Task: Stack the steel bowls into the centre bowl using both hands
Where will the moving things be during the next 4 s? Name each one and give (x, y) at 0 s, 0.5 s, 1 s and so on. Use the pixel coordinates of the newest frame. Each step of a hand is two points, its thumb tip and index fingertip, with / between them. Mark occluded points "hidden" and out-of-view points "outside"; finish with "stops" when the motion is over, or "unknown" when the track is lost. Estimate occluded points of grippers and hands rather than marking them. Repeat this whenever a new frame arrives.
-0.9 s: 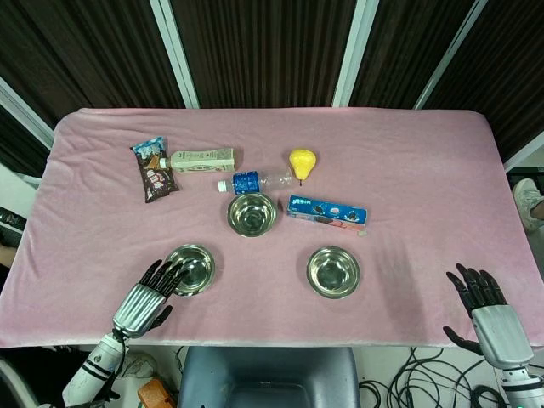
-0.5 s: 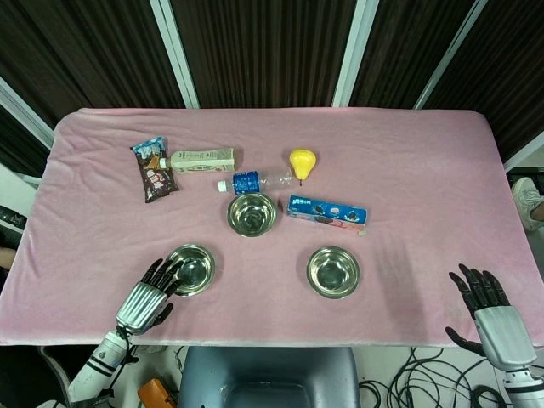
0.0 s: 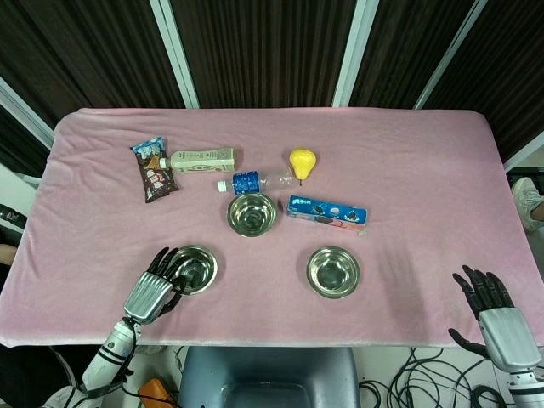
steel bowl: (192, 269) (218, 227) (245, 216) (251, 215) stops
steel bowl: (333, 272) (333, 272) (333, 272) (333, 272) (333, 272) (332, 272) (342, 253) (297, 195) (248, 212)
left robot hand: (181, 289)/(184, 279) (204, 242)/(202, 233) (225, 231)/(227, 217) (225, 242)/(233, 209) (139, 276)/(141, 235) (110, 292)/(108, 251) (106, 293)/(104, 252) (99, 291)/(94, 250) (91, 291)/(85, 250)
right robot hand: (450, 330)/(453, 275) (455, 331)/(462, 274) (468, 329)/(480, 272) (461, 328)/(469, 271) (396, 312)/(381, 266) (337, 300)/(316, 251) (332, 275)/(316, 233) (286, 218)/(270, 172) (236, 234)/(222, 192)

